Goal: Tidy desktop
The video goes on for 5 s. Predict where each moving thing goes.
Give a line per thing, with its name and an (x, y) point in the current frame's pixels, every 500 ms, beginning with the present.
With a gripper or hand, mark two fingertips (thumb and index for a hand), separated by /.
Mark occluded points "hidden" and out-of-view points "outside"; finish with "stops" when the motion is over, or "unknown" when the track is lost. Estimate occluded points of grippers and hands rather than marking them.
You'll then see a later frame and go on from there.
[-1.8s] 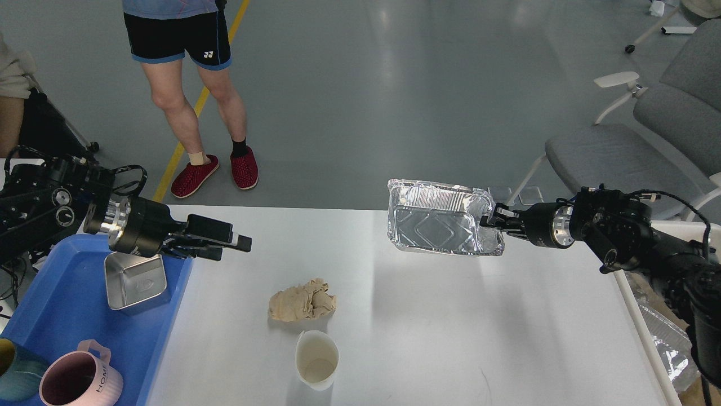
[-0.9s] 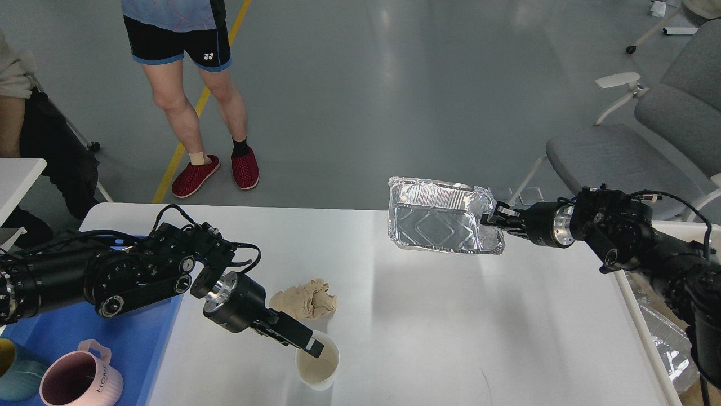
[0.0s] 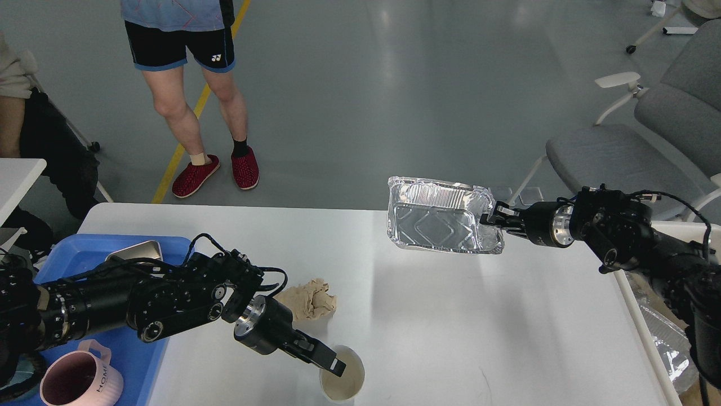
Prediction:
aluminium foil tray: (444, 215) (443, 215) (444, 216) (449, 222) (457, 227) (455, 228) (449, 226) (444, 222) stops
white paper cup: (341, 374) (331, 389) (330, 373) (316, 234) (297, 138) (273, 39) (321, 102) (429, 197) (434, 207) (444, 229) (448, 234)
robot's left gripper: (345, 365)/(334, 360) (321, 373)/(320, 372) (319, 359)/(319, 359) (306, 218)/(306, 217) (281, 120)/(280, 120) (251, 5)/(250, 5) (311, 91)/(310, 90) (415, 179)/(414, 178) (426, 199)/(400, 191) (429, 189)/(393, 184) (388, 170)/(354, 168)
robot's right gripper: (479, 217)/(479, 217) (478, 217)/(478, 217) (479, 217)/(479, 217) (480, 225)/(480, 225) (492, 228)/(492, 228) (490, 229)/(490, 229) (482, 227)/(482, 227) (476, 222)/(476, 222) stops

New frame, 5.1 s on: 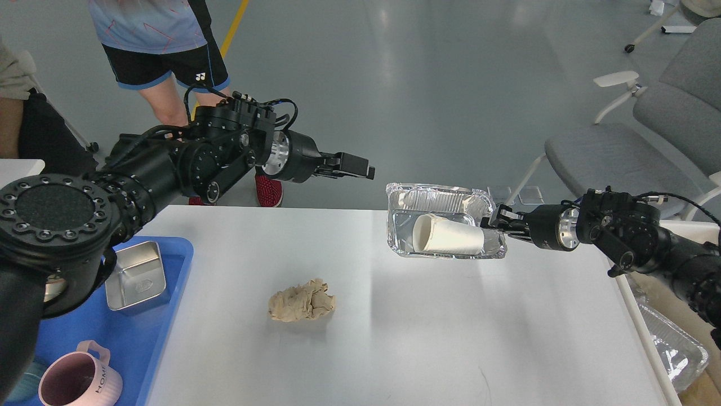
crumpled brown paper: (303, 301) (303, 301) (303, 301) (303, 301) (303, 301) (306, 301) (310, 300) (327, 299) (293, 268) (253, 230) (212, 193)
robot's left gripper: (376, 168)/(343, 167) (214, 141)/(182, 146) (40, 154)/(3, 162) (136, 207)/(101, 203) (277, 274)/(248, 262) (310, 301)/(282, 287) (308, 313)/(279, 300) (319, 314)/(311, 311) (308, 309)/(308, 309) (278, 267)/(278, 267) (199, 205)/(199, 205)

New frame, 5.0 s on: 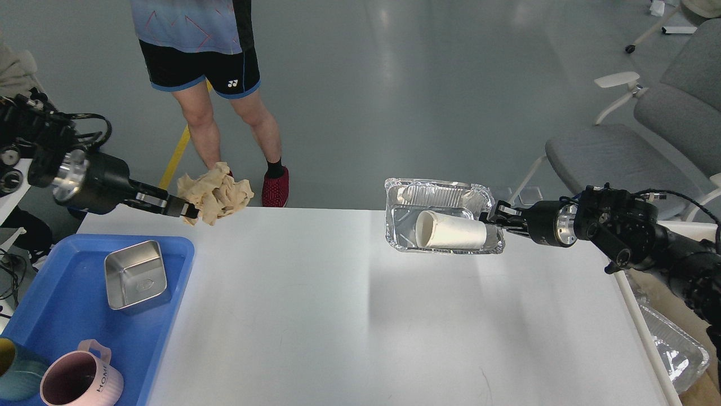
aluminium foil tray: (443, 217) (437, 218) (431, 217) (431, 217) (432, 217) (432, 217) (433, 220) (437, 228) (440, 236) (470, 228) (609, 242)
white paper cup: (451, 230) (445, 231) (439, 230) (439, 230) (442, 231) (445, 232) (448, 235) (450, 243) (453, 251) (482, 242) (615, 257)
crumpled brown paper: (214, 194) (191, 174) (300, 175) (389, 184) (407, 194) (407, 197) (407, 201) (412, 207) (416, 213) (451, 200) (596, 208)
human hand on the left: outside outside outside outside outside outside (72, 5)/(45, 7) outside outside outside (37, 2)/(48, 13)
robot's left gripper: (204, 206)/(204, 206) (160, 185)/(159, 185) (283, 180)/(282, 180) (377, 193)/(377, 192) (398, 205)/(377, 193) (403, 199)/(370, 185) (367, 124)/(333, 127) (217, 76)/(215, 113) (161, 101)/(184, 137) (157, 110)/(183, 144) (162, 111)/(187, 145)
robot's right gripper: (478, 216)/(478, 216) (474, 216)/(474, 216) (467, 215)/(467, 215) (466, 214)/(466, 214) (467, 214)/(467, 214) (467, 214)/(467, 214) (469, 217)/(469, 217) (472, 231)/(472, 231) (476, 236)/(476, 236) (504, 232)/(504, 232) (647, 264)/(647, 264)

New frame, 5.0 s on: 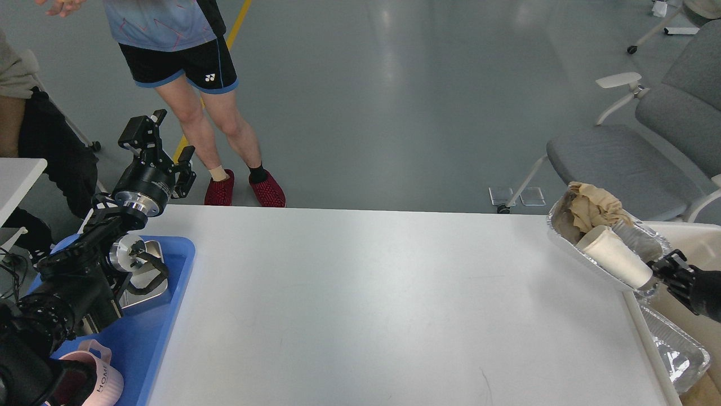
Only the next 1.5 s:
aluminium foil tray: (607, 241) (700, 299) (661, 340) (659, 344)
white paper cup: (614, 256) (705, 322) (664, 350) (659, 351)
crumpled brown paper: (595, 208) (702, 276) (647, 306) (640, 304)
human hand on the left: (37, 2)/(48, 14) (46, 11)/(31, 9) (41, 3)/(52, 12) outside
robot's right gripper: (645, 263)/(645, 263) outside outside outside

